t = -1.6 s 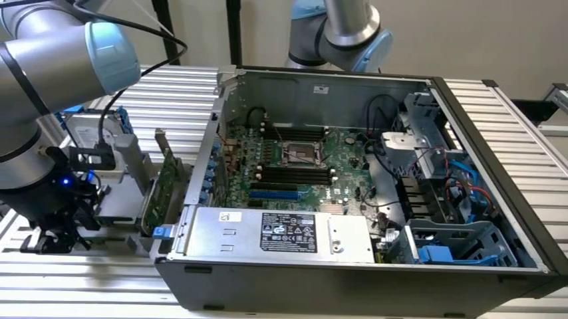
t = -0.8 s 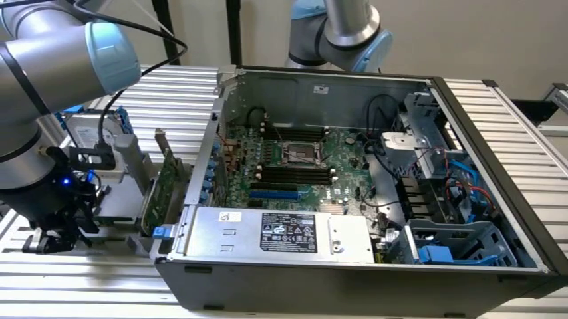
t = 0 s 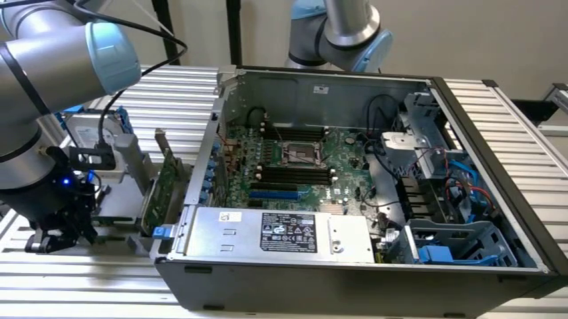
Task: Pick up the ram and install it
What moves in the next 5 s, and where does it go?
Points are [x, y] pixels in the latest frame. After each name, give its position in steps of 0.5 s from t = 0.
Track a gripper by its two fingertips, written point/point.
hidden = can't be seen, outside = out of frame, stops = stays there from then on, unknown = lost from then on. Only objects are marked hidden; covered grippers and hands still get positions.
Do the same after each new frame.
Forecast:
green RAM stick: [87, 237] [87, 237] [87, 237] [87, 237] [87, 237] [87, 237] [87, 237] [85, 236] [80, 231] [74, 225] [64, 218]
gripper: [85, 240]/[85, 240] [85, 240]/[85, 240] [85, 240]/[85, 240] [85, 240]/[85, 240] [85, 240]/[85, 240] [85, 240]/[85, 240] [85, 240]/[85, 240] [84, 239]/[84, 239] [80, 233]/[80, 233] [74, 225]/[74, 225] [68, 217]/[68, 217]

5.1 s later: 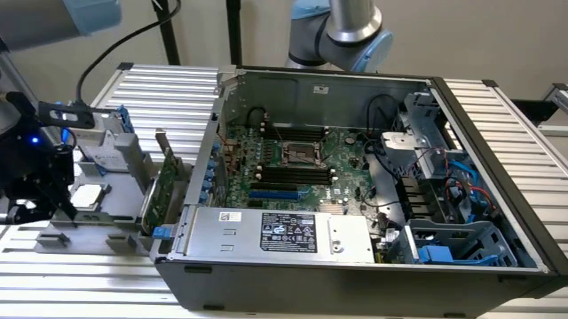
green RAM stick: [62, 216] [55, 207] [52, 200] [55, 188] [63, 179] [73, 170] [86, 166] [100, 162] [113, 158] [128, 153] [145, 150]
gripper: [67, 215]/[67, 215] [61, 205]/[61, 205] [59, 195]/[59, 195] [62, 184]/[62, 184] [69, 174]/[69, 174] [79, 164]/[79, 164] [89, 156]/[89, 156] [103, 152]/[103, 152] [118, 150]/[118, 150] [134, 148]/[134, 148] [151, 146]/[151, 146]

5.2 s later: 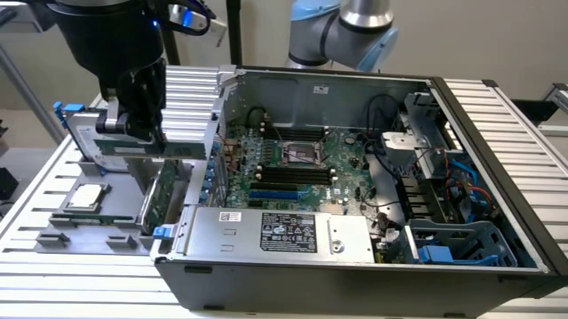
green RAM stick: [152, 149] [167, 146] [183, 142] [199, 138] [215, 135] [231, 132] [247, 131] [263, 129] [276, 128] [288, 127] [294, 127]
gripper: [157, 145]/[157, 145] [174, 142]/[174, 142] [189, 138]/[189, 138] [205, 135]/[205, 135] [220, 132]/[220, 132] [235, 128]/[235, 128] [251, 128]/[251, 128] [267, 129]/[267, 129] [281, 128]/[281, 128] [292, 127]/[292, 127] [298, 127]/[298, 127]

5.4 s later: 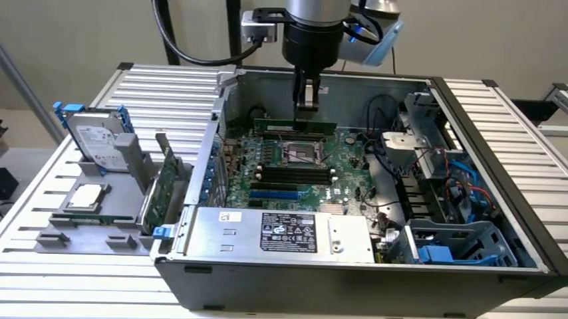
green RAM stick: [296, 128] [298, 129] [300, 131] [300, 132] [300, 132] [300, 133] [300, 136] [300, 141] [299, 146] [299, 152] [298, 158]
gripper: [298, 128]/[298, 128] [300, 130]/[300, 130] [303, 133]/[303, 133] [303, 133]/[303, 133] [303, 133]/[303, 133] [303, 134]/[303, 134] [302, 137]/[302, 137] [302, 142]/[302, 142] [302, 148]/[302, 148] [301, 154]/[301, 154] [301, 159]/[301, 159]

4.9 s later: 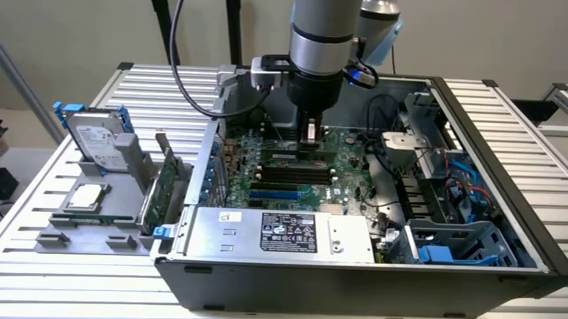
green RAM stick: [298, 157] [298, 161] [298, 164] [298, 167] [298, 170] stops
gripper: [301, 158]/[301, 158] [300, 162]/[300, 162] [301, 165]/[301, 165] [302, 168]/[302, 168] [302, 172]/[302, 172] stops

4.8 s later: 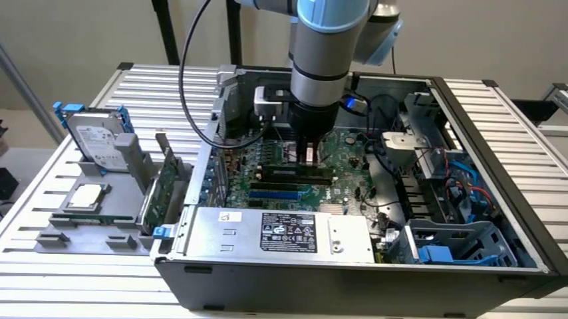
gripper: [300, 175]/[300, 175] [300, 176]/[300, 176] [300, 176]/[300, 176] [300, 176]/[300, 176] [300, 177]/[300, 177] [300, 177]/[300, 177] [299, 178]/[299, 178] [300, 158]/[301, 192] [300, 154]/[302, 188] [300, 148]/[301, 182] [299, 167]/[299, 167]

